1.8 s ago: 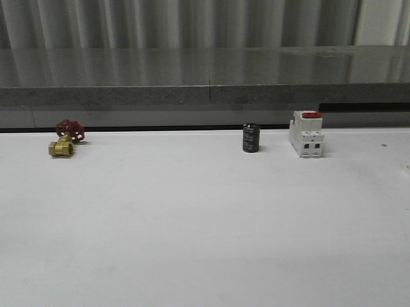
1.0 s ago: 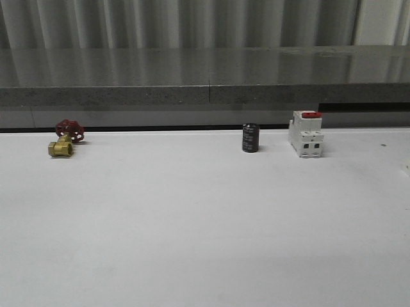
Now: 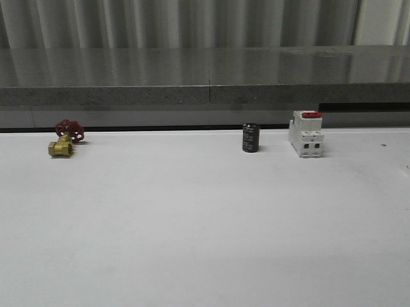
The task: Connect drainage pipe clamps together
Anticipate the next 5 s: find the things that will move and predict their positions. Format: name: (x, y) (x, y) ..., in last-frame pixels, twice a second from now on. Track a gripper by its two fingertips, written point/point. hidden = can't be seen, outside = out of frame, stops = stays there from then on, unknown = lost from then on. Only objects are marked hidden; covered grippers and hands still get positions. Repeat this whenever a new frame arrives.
white half-ring pipe clamp: hidden hidden hidden hidden hidden hidden hidden hidden hidden (45, 113) (113, 158)
robot's left gripper: outside outside outside outside outside outside outside outside outside (6, 117)/(19, 116) (95, 178)/(107, 177)

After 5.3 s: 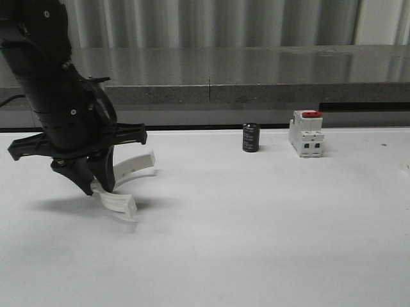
white half-ring pipe clamp: (122, 185) (123, 189) (124, 192) (125, 194) stops
robot's left gripper: (97, 193)/(109, 192) (98, 199)/(109, 198) (86, 199)/(123, 195) (66, 112)/(108, 110) outside outside outside stops

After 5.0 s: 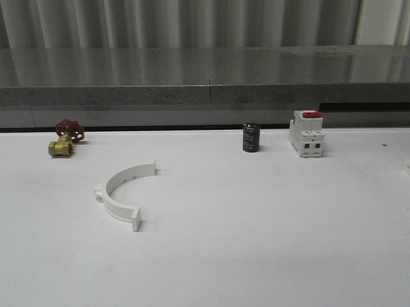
white half-ring pipe clamp: (408, 168) (408, 168) (408, 168) (407, 167) (403, 153) (357, 135) (263, 146) (206, 166) (187, 179) (179, 181) (174, 186)
robot's right gripper: outside outside outside outside outside (398, 122)/outside (282, 152)/(299, 153) (218, 165)/(233, 165) (200, 180)/(215, 180) (194, 179)/(209, 180) (190, 187)/(204, 188)

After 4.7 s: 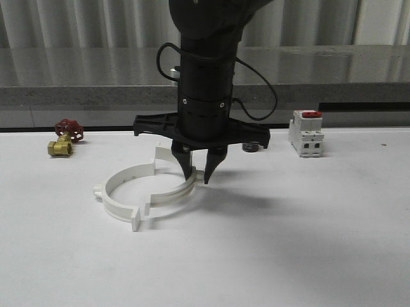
white half-ring pipe clamp: (174, 180) (174, 190) (170, 192) (170, 195) stops
robot's right gripper: (190, 179)/(204, 181) (190, 190)/(204, 191) (186, 193)/(200, 195) (174, 189)/(204, 194) (182, 154)/(213, 156) (267, 47)/(299, 48) outside outside outside outside outside

